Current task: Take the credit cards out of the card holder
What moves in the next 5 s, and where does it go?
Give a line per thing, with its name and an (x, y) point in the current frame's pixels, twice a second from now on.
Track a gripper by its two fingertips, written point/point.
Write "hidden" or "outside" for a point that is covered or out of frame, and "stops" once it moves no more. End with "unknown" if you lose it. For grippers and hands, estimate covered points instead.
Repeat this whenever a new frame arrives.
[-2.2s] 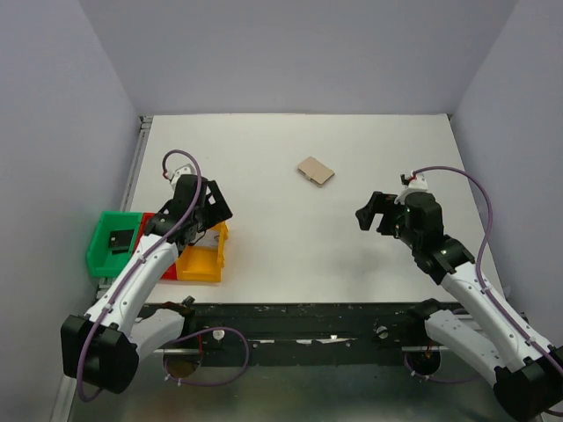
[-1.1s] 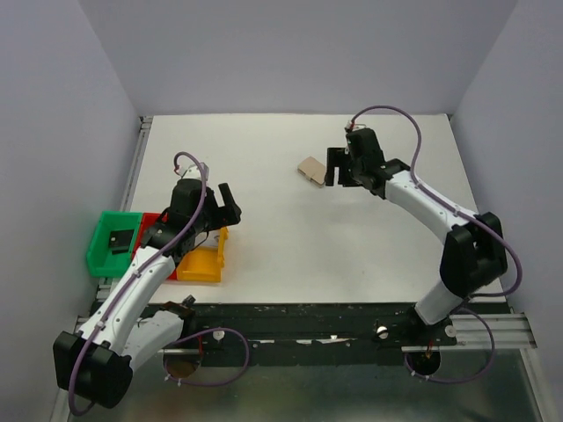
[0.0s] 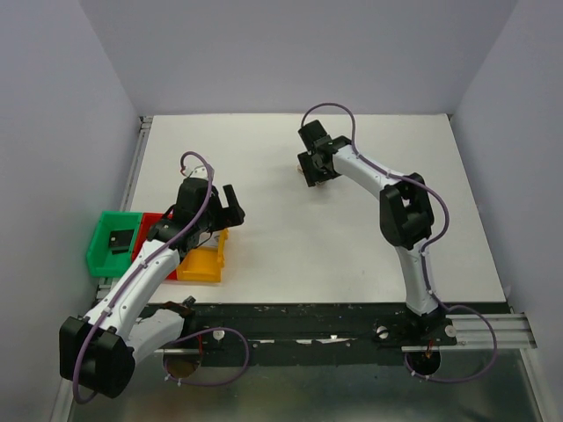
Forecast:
robot's right gripper: (314, 185)/(331, 178) (315, 184)/(330, 177) (320, 183)/(326, 180) (324, 183)/(324, 183) (328, 180)/(331, 179) (309, 176)/(325, 168) (313, 182)/(326, 175) (321, 182)/(330, 178) (325, 181)/(327, 180) (330, 192)/(330, 192) (327, 163)/(341, 167)

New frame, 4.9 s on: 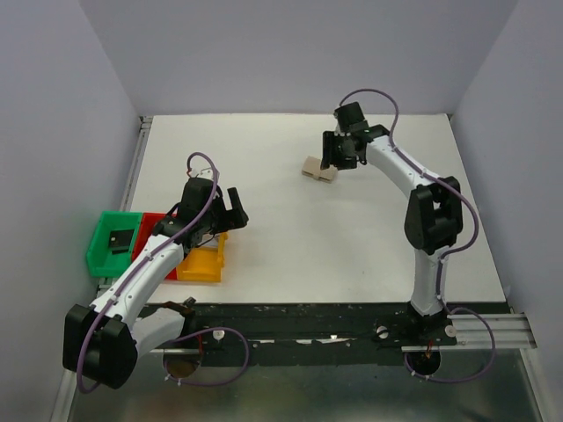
beige card holder: (319, 170) (319, 170) (319, 170) (318, 170) (319, 170) (319, 170) (318, 170) (318, 170) (321, 174) (324, 178) (323, 189)
robot's left gripper: (221, 222)/(247, 217) (221, 223)/(247, 217) (221, 224)/(247, 218) (221, 224)/(247, 218) (222, 225)/(247, 219) (222, 225)/(247, 220) (222, 225)/(247, 220) (222, 225)/(247, 220) (222, 225)/(247, 220) (222, 225)/(248, 219) (234, 221)/(255, 212)
robot's right gripper: (323, 168)/(338, 169) (319, 163)/(329, 171) (321, 173)/(331, 181) (326, 174)/(335, 183) (324, 170)/(332, 177) (324, 171)/(333, 180) (325, 173)/(333, 180) (326, 174)/(330, 178) (325, 174)/(325, 174) (328, 175)/(328, 175) (329, 188)/(329, 188)

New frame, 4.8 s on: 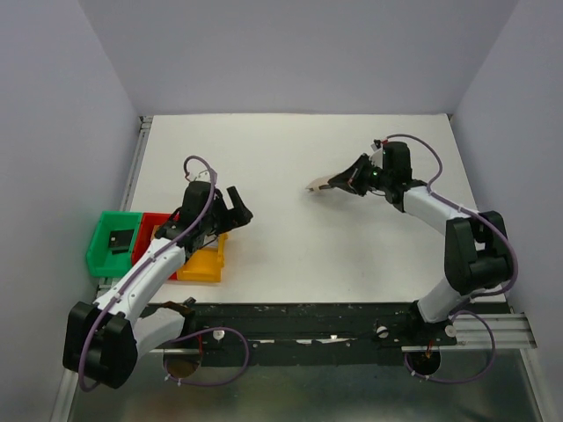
beige card holder: (323, 183) (323, 199) (326, 211) (328, 214) (328, 215) (328, 216) (328, 216) (328, 220) (332, 229) (330, 246) (331, 250)
robot's left gripper: (228, 222)/(251, 214) (251, 215)/(268, 208) (290, 206)/(311, 225) (303, 208)/(318, 237) (319, 210)/(332, 240) (325, 212)/(336, 238) (325, 215)/(333, 232) (326, 224)/(328, 228) (322, 234)/(322, 234) (317, 262)/(317, 262) (325, 257)/(325, 257)
robot's right gripper: (329, 182)/(329, 182) (330, 197)/(330, 197) (334, 209)/(334, 209) (336, 212)/(336, 212) (335, 215)/(335, 215) (334, 216)/(334, 216) (334, 214)/(334, 214) (335, 216)/(337, 218) (345, 224)/(359, 212) (348, 241)/(359, 217) (341, 254)/(345, 228)

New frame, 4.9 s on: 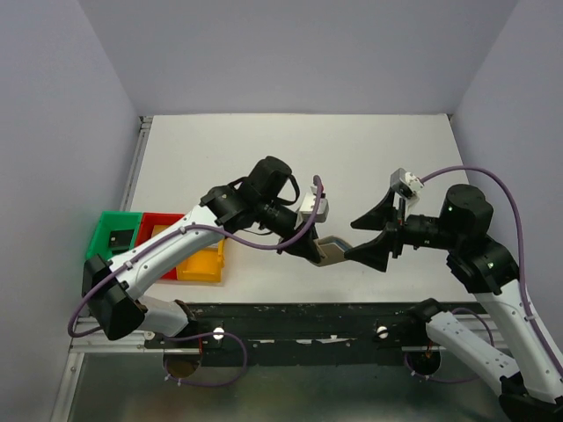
beige card holder: (331, 251) (334, 247) (333, 238) (323, 211) (314, 181) (318, 178) (318, 185) (317, 192) (316, 199) (317, 201) (319, 203)
robot's left gripper: (322, 259)/(322, 259) (328, 255)/(328, 255) (325, 243)/(323, 256) (275, 190)/(293, 215) (281, 191)/(293, 212) (297, 181)/(303, 202) (305, 184)/(306, 200) (307, 191)/(307, 194) (306, 200)/(306, 200) (311, 198)/(311, 198) (316, 199)/(316, 199)
robot's right gripper: (345, 252)/(350, 226) (334, 248)/(338, 232) (334, 238)/(334, 238) (329, 201)/(329, 201) (325, 172)/(325, 172) (329, 174)/(329, 174) (326, 182)/(326, 182) (324, 187)/(324, 187) (329, 195)/(330, 184) (353, 187)/(371, 176) (344, 206)/(361, 192)

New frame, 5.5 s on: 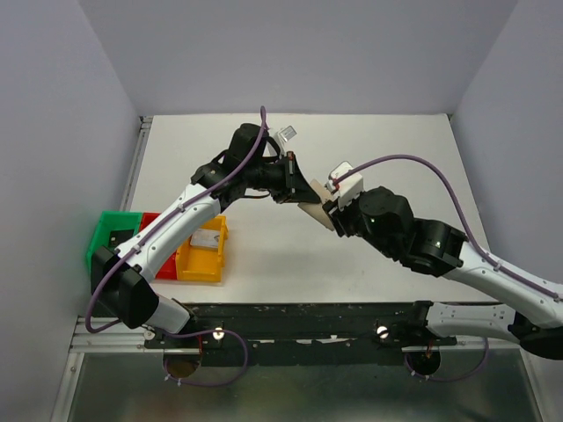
beige card holder: (320, 205) (319, 206) (319, 207) (319, 208) (319, 209) (318, 212) (311, 219) (309, 232) (312, 240) (314, 244) (315, 246)
robot's left gripper: (319, 199)/(319, 199) (318, 200)/(318, 200) (318, 200)/(318, 200) (318, 199)/(318, 199) (318, 199)/(318, 199) (317, 206)/(317, 206) (306, 221)/(306, 221) (303, 229)/(303, 229) (307, 241)/(307, 241) stops
robot's right gripper: (326, 209)/(338, 198) (322, 207)/(331, 199) (324, 204)/(332, 197) (326, 200)/(326, 200) (327, 199)/(327, 199) (335, 195)/(335, 195) (347, 200)/(347, 200) (334, 220)/(352, 207) (320, 234)/(333, 221) (320, 239)/(331, 228) (323, 236)/(335, 223)

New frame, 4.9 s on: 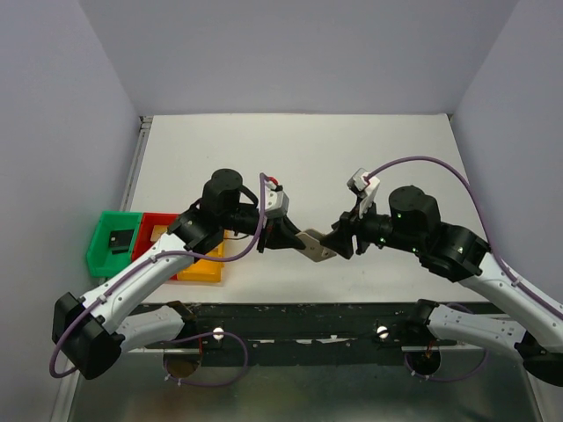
beige card holder: (315, 245) (315, 250) (313, 255) (313, 258) (316, 258) (318, 256) (318, 257) (318, 256) (320, 247) (321, 234) (321, 232)
robot's left gripper: (306, 245)/(306, 245) (306, 251)/(306, 251) (303, 255)/(303, 255) (303, 256)/(303, 256) (307, 256)/(307, 256) (309, 254)/(309, 254) (310, 254)/(310, 254) (310, 255)/(310, 255) (308, 221)/(308, 246) (281, 200)/(300, 217) (275, 212)/(291, 228)
robot's right gripper: (321, 238)/(332, 226) (323, 232)/(336, 220) (347, 222)/(362, 212) (337, 225)/(350, 207) (321, 241)/(330, 223) (319, 245)/(326, 230) (317, 249)/(322, 236) (317, 248)/(317, 248) (325, 239)/(325, 239) (332, 227)/(332, 227) (335, 224)/(335, 224)

